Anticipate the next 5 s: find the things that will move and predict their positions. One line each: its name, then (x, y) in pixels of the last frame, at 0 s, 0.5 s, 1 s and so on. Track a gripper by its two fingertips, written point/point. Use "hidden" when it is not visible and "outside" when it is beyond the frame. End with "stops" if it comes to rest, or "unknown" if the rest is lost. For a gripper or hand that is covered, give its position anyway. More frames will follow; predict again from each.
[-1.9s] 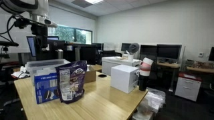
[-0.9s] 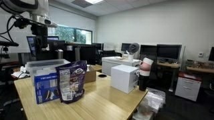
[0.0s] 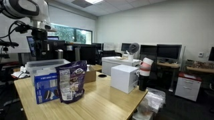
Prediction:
gripper: (43, 59)/(38, 58) (45, 61)/(37, 59) (44, 64)/(34, 62) (45, 67)/(33, 66) (47, 67)/(35, 67) (49, 66)/(36, 67) (55, 64)/(43, 65) (55, 67)/(42, 69) (55, 70)/(41, 73) (54, 74)/(40, 77) (53, 77)/(38, 80)

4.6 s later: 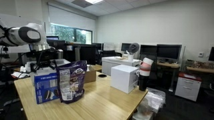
translucent spray bottle: hidden hidden hidden hidden hidden hidden hidden hidden hidden (49, 67) (51, 60)
gripper: (54, 74)/(39, 77) (53, 77)/(38, 80) (53, 78)/(37, 81) (54, 78)/(39, 82) (54, 79)/(41, 83) (52, 80)/(43, 83) (49, 82)/(40, 84) (49, 79)/(40, 81) (50, 75)/(41, 76) (52, 68)/(43, 69) (55, 57)/(48, 60)

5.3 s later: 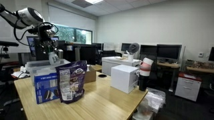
translucent spray bottle: (52, 56) (51, 54) (47, 55) (43, 60) (39, 67) (37, 72) (36, 74) stops
gripper: (56, 53)/(49, 56) (54, 51)/(47, 54) (51, 52)/(44, 55) (47, 57)/(40, 59) (43, 63)/(36, 64) (40, 68)/(33, 69) (40, 70)/(32, 71) (40, 71)/(33, 72) (40, 71)/(32, 71) (43, 70)/(30, 71) (43, 69)/(31, 70)

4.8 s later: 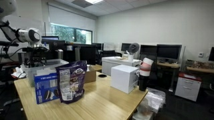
gripper: (43, 69)/(31, 70) (44, 68)/(32, 69) (49, 62)/(37, 63) (54, 55)/(44, 57) (57, 56)/(48, 59) (57, 60)/(51, 64) (53, 64)/(50, 69) (49, 69)/(48, 70) (49, 72)/(48, 71) (48, 75)/(48, 74) (47, 78)/(47, 77)

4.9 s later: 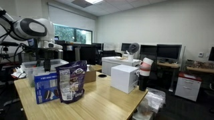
gripper: (48, 78)/(47, 76) (48, 79)/(48, 77) (49, 79)/(49, 78) (50, 80)/(50, 78) (50, 81)/(51, 77) (49, 81)/(50, 77) (48, 82)/(49, 78) (47, 84)/(47, 79) (46, 85)/(47, 80) (46, 85)/(46, 81) (46, 86)/(46, 83)

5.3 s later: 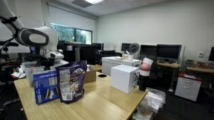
blue Oreo box: (47, 86) (47, 86) (47, 86) (47, 85) (46, 84) (46, 84) (47, 83) (49, 80) (52, 73) (56, 63) (58, 54)
gripper: (46, 86)/(46, 83) (46, 85)/(46, 84) (46, 84)/(46, 84) (45, 83)/(45, 83) (44, 80)/(44, 80) (43, 79)/(43, 79) (44, 79)/(44, 78) (47, 76)/(46, 76) (50, 70)/(50, 70) (53, 60)/(53, 60) (56, 51)/(56, 51)

